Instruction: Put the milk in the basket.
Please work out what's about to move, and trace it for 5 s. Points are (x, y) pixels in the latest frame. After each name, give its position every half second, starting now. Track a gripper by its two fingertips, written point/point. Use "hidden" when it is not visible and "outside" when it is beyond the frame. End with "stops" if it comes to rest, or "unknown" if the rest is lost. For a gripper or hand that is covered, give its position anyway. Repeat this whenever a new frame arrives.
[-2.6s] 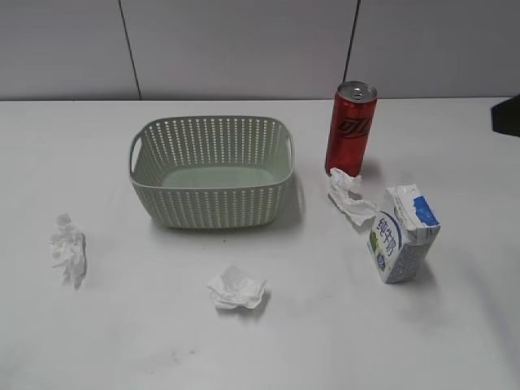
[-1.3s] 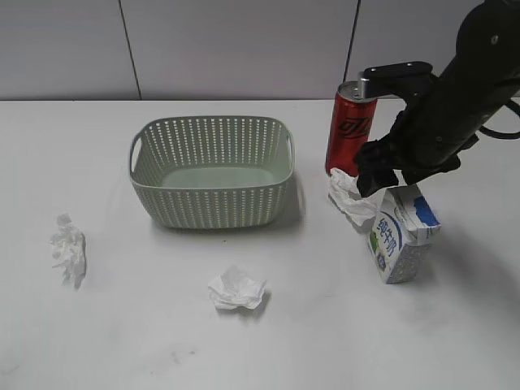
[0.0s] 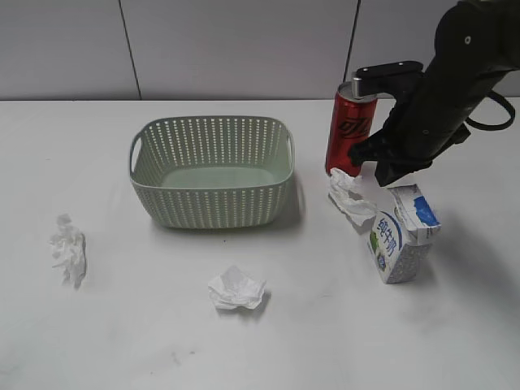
robot's right gripper: (383, 180)/(384, 179) (362, 185)/(405, 175) (364, 161)/(411, 151) (403, 121)/(457, 110) (505, 77)/outside outside outside outside outside outside outside

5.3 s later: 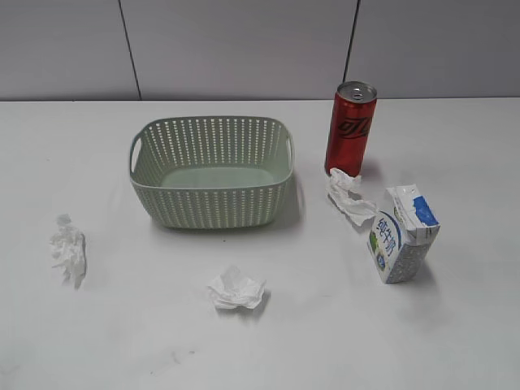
white and blue milk carton: (403, 235) (403, 235) (403, 235) (403, 235) (403, 235) (402, 235) (400, 224) (376, 155) (310, 79) (286, 116) (263, 153)
robot's right gripper: outside (485, 144)/outside (417, 161)/(471, 149) (394, 206)/(442, 194) (381, 233)/(424, 222) (383, 244)/(411, 237) (387, 235)/(413, 229) (361, 158)/(388, 155) (267, 56)/(295, 53) (230, 121)/(252, 111) (238, 177)/(257, 164)

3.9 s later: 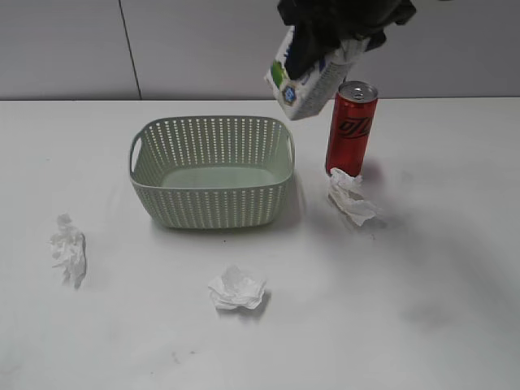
white and blue milk carton: (315, 70) (292, 107) (268, 144) (252, 167) stops
robot's right gripper: (291, 67)/(319, 65) (230, 100)/(254, 91) (236, 172)/(255, 160) (225, 168)/(259, 146) (217, 72)/(257, 50) (264, 17)/outside (354, 116)/(400, 90) (471, 243)/(518, 205) outside outside outside

